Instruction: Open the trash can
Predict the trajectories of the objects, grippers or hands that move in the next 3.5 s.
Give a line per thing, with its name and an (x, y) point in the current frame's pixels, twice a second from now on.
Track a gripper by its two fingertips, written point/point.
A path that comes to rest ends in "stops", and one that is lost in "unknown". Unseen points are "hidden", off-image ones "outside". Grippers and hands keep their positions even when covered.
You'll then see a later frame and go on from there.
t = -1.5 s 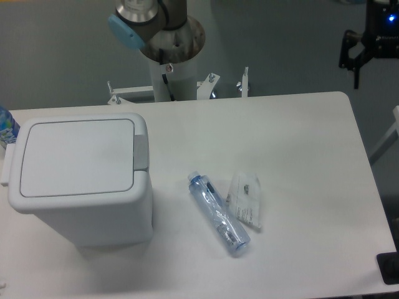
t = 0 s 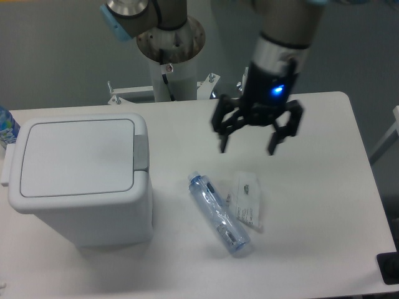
white trash can lid: (77, 158) (77, 158) (77, 158) (77, 158) (77, 158) (65, 153) (20, 138) (18, 139)
gripper: (264, 153)/(220, 151) (211, 162)/(167, 161) (195, 163)/(152, 161) (192, 163)/(149, 161) (190, 164)/(147, 161) (190, 164)/(147, 161) (192, 164)/(147, 161) (248, 155)/(197, 154)

